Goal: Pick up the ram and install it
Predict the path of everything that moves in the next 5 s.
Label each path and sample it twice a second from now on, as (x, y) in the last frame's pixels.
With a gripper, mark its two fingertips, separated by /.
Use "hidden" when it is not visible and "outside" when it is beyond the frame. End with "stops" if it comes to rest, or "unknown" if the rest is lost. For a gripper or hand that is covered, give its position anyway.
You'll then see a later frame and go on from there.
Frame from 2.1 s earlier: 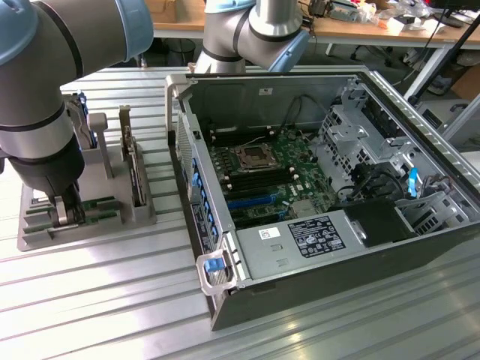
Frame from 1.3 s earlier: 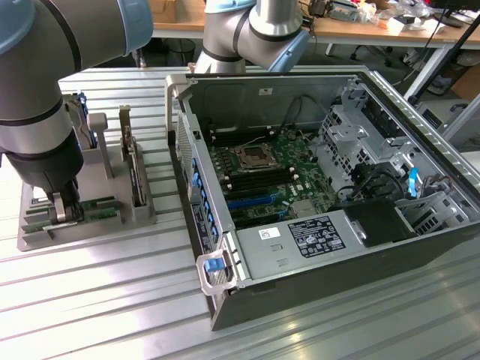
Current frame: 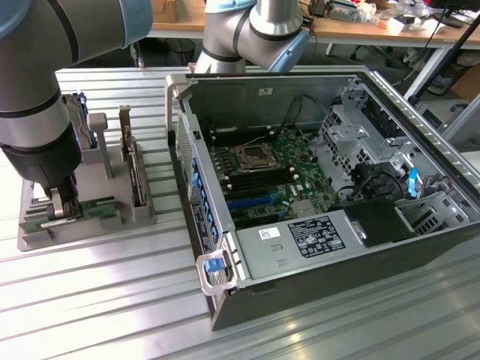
green RAM stick: (68, 218) (68, 217) (67, 216) (66, 215) (65, 213) (64, 211) (63, 210) (63, 209) (62, 207) stops
gripper: (75, 214)/(75, 215) (74, 212)/(75, 214) (74, 211)/(74, 212) (73, 209)/(73, 211) (72, 207)/(72, 208) (71, 205)/(71, 207) (71, 204)/(71, 205) (70, 203)/(70, 204) (69, 201)/(69, 203) stops

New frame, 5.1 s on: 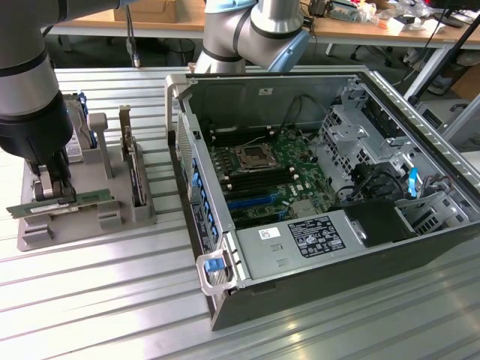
green RAM stick: (60, 204) (59, 202) (58, 200) (57, 199) (56, 198) (56, 197) (55, 196) (55, 195) stops
gripper: (68, 198)/(68, 199) (67, 196)/(67, 197) (66, 194)/(66, 195) (66, 193)/(66, 194) (65, 192)/(65, 193) (65, 191)/(65, 192) (64, 190)/(64, 192) (64, 190)/(64, 191) (63, 188)/(64, 190) stops

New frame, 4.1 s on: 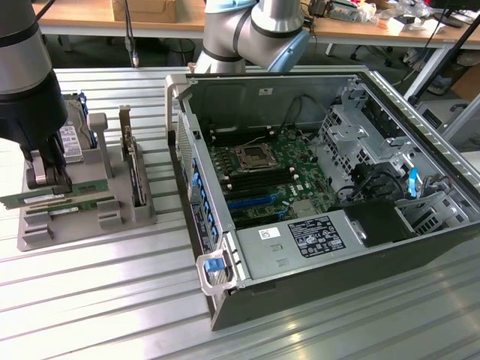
green RAM stick: (54, 194) (54, 193) (53, 192) (53, 191) (53, 190) (52, 189) (52, 188) (51, 188) stops
gripper: (63, 188)/(63, 189) (63, 187)/(63, 188) (62, 186)/(62, 187) (62, 185)/(62, 186) (61, 184)/(61, 185) (61, 182)/(61, 184) (60, 182)/(60, 183) (60, 181)/(60, 182) stops

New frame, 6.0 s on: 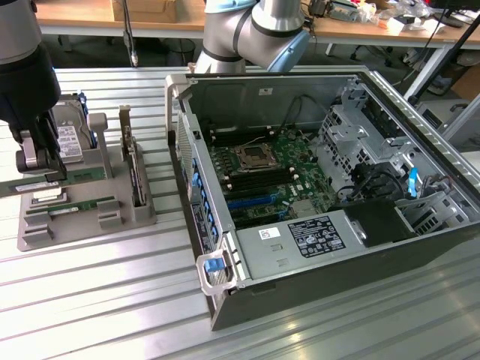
green RAM stick: (49, 183) (48, 181) (47, 179) (46, 177) (45, 175) (44, 174) (43, 172) (42, 170) (41, 167) (40, 164) (38, 161)
gripper: (58, 176)/(58, 177) (57, 174)/(57, 175) (56, 172)/(56, 173) (55, 170)/(55, 171) (54, 168)/(54, 169) (53, 166)/(53, 167) (53, 164)/(53, 166) (52, 162)/(52, 164) (51, 160)/(51, 162) (49, 158)/(50, 159) (48, 155)/(48, 156)

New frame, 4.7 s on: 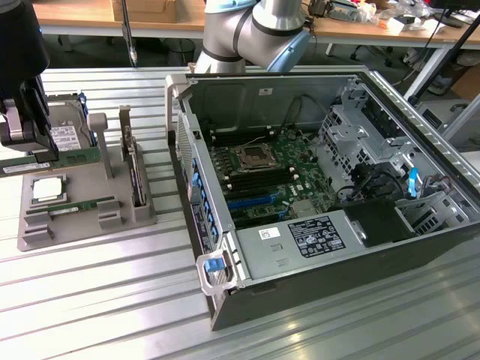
green RAM stick: (39, 163) (38, 160) (36, 157) (35, 155) (34, 152) (33, 149) (31, 145) (29, 140) (29, 139) (33, 138) (41, 138)
gripper: (49, 157)/(49, 158) (48, 154)/(48, 156) (47, 152)/(47, 153) (45, 148)/(45, 149) (43, 144)/(43, 145) (42, 141)/(42, 142) (40, 137)/(40, 139) (38, 133)/(38, 134) (38, 132)/(38, 133) (40, 132)/(40, 133) (49, 131)/(49, 132)

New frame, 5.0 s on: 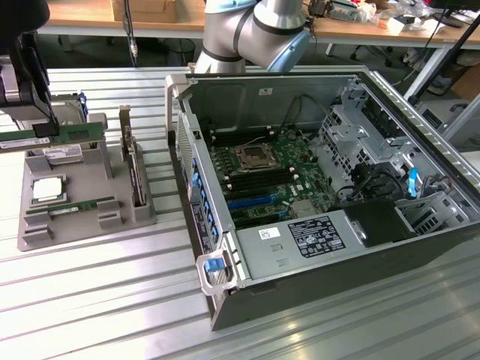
green RAM stick: (41, 138) (46, 138) (51, 137) (55, 137) (60, 137) (65, 137) (70, 137) (75, 136) (79, 136) (83, 136) (86, 136)
gripper: (49, 131)/(49, 132) (55, 131)/(55, 132) (61, 131)/(61, 132) (65, 130)/(66, 131) (71, 130)/(71, 131) (76, 130)/(77, 131) (83, 129)/(83, 130) (86, 129)/(87, 130) (90, 129)/(90, 130) (95, 128)/(95, 130) (98, 128)/(99, 130)

